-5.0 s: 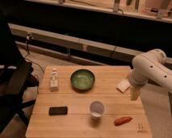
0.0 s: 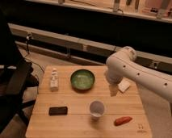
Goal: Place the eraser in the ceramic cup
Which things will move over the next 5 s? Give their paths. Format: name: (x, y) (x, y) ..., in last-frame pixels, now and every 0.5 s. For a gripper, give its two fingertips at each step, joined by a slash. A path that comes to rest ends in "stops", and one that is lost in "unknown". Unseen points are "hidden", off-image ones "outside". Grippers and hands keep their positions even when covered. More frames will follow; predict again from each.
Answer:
robot's right gripper: (112, 96)/(105, 77) (104, 95)/(95, 77) (100, 96)/(89, 79) (95, 96)/(82, 81) (87, 97)/(72, 84) (84, 98)/(68, 86) (80, 99)/(64, 89) (78, 100)/(62, 91) (78, 101)/(61, 93) (77, 102)/(60, 95) (76, 102)/(58, 96)

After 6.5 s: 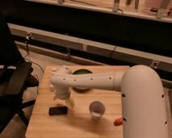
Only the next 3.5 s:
black eraser: (58, 111) (58, 110) (57, 109) (56, 108) (56, 107) (55, 106) (55, 105) (54, 104)
robot's right gripper: (72, 108)/(56, 101) (70, 112)/(55, 103) (68, 115)/(53, 106) (68, 116)/(54, 108) (63, 111)/(58, 108) (60, 108)/(60, 107) (60, 104)/(59, 103) (61, 101)/(60, 100)

